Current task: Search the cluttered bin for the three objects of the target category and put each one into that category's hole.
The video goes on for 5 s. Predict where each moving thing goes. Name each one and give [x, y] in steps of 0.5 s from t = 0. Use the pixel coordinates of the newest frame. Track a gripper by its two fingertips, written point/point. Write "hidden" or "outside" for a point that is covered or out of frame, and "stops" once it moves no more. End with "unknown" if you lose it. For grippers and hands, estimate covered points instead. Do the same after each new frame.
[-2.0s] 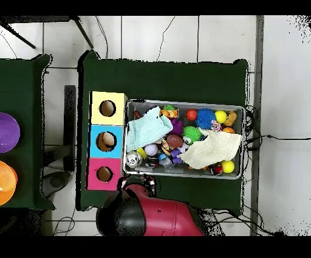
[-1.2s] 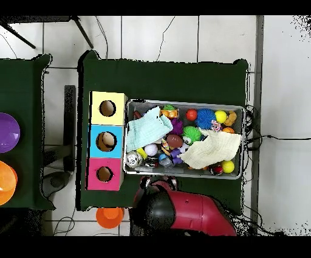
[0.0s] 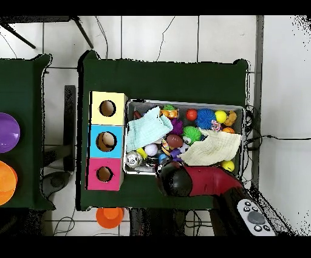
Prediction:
gripper: [164, 165]/[173, 163] [165, 161]/[175, 159] [169, 161]/[178, 159] [170, 160]/[180, 158] [170, 160]/[179, 157] [171, 160]/[180, 157] [171, 160]/[180, 157] [174, 158]/[183, 156] [176, 149]/[185, 147] [172, 141]/[181, 138] [169, 139]/[178, 137]

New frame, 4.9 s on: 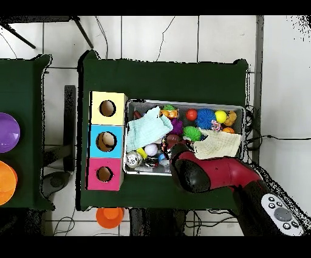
gripper: [170, 140]/[179, 137] [168, 138]/[177, 135] [169, 137]/[178, 134] [167, 148]/[176, 145] [148, 163]/[156, 158] [141, 169]/[149, 163] [154, 172]/[162, 167] [160, 170]/[168, 165] [164, 167]/[171, 161] [167, 166]/[174, 160] [167, 165]/[174, 160]

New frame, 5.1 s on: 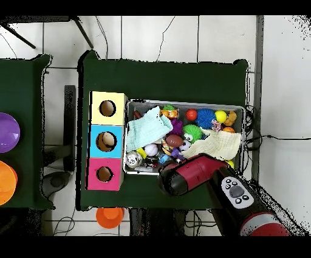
clear plastic bottle with blue label: [167, 160] [168, 159] [169, 159] [168, 159] [168, 159] [169, 154] [163, 150] [148, 152] [117, 156] [95, 156] [96, 150]
purple toy brick: [177, 155] [176, 156] [178, 157] [178, 157] [178, 159] [175, 161] [171, 162] [168, 163] stops
gripper: [167, 165]/[174, 160] [172, 162]/[173, 162] [173, 162]/[174, 162] [171, 164]/[172, 163] [170, 164]/[171, 164] [173, 159]/[173, 159] [170, 155]/[170, 155] [150, 159]/[150, 159] [123, 167]/[123, 167] [101, 166]/[101, 166] [100, 156]/[100, 156]

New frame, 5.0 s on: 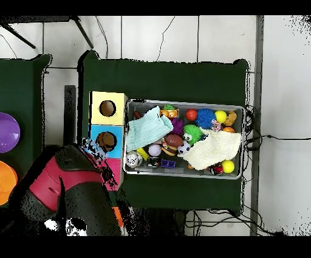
clear plastic bottle with blue label: [96, 150] [104, 143] [105, 141] [107, 141] [110, 143] [114, 144] [117, 151] [118, 159] [120, 164] [118, 172] [116, 175]
gripper: [99, 157]/[99, 157] [106, 150]/[106, 150] [106, 145]/[106, 145] [107, 145]/[107, 145] [114, 147]/[114, 147] [117, 147]/[117, 147] [119, 151]/[119, 151] [119, 163]/[119, 163] [119, 166]/[119, 166] [118, 173]/[118, 173] [116, 178]/[116, 178]

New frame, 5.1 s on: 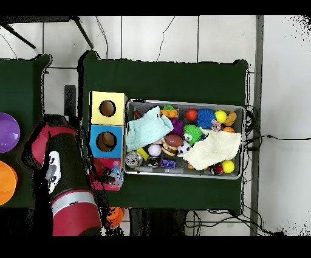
clear plastic bottle with blue label: [116, 175] [113, 174] [107, 173] [102, 170] [98, 163] [99, 158] [101, 152] [104, 149] [107, 150] [109, 152] [110, 152]
gripper: [115, 179]/[115, 179] [111, 178]/[111, 178] [106, 175]/[106, 175] [101, 173]/[101, 173] [97, 166]/[97, 166] [97, 161]/[97, 161] [100, 155]/[100, 155] [102, 153]/[102, 153] [105, 154]/[105, 154] [108, 157]/[108, 157] [108, 156]/[108, 156]

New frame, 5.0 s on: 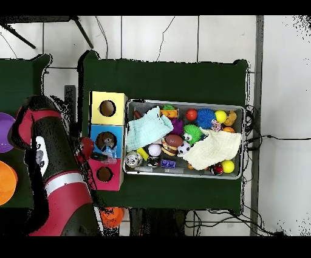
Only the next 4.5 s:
clear plastic bottle with blue label: [110, 152] [110, 151] [109, 150] [109, 149] [107, 147] [107, 144] hidden hidden hidden hidden
gripper: [108, 156]/[108, 156] [108, 155]/[108, 155] [107, 154]/[107, 154] [107, 153]/[107, 153] [105, 151]/[105, 151] [105, 147]/[105, 147] [104, 145]/[108, 138] [104, 139]/[109, 130] [108, 137]/[113, 129] [119, 135]/[125, 127]

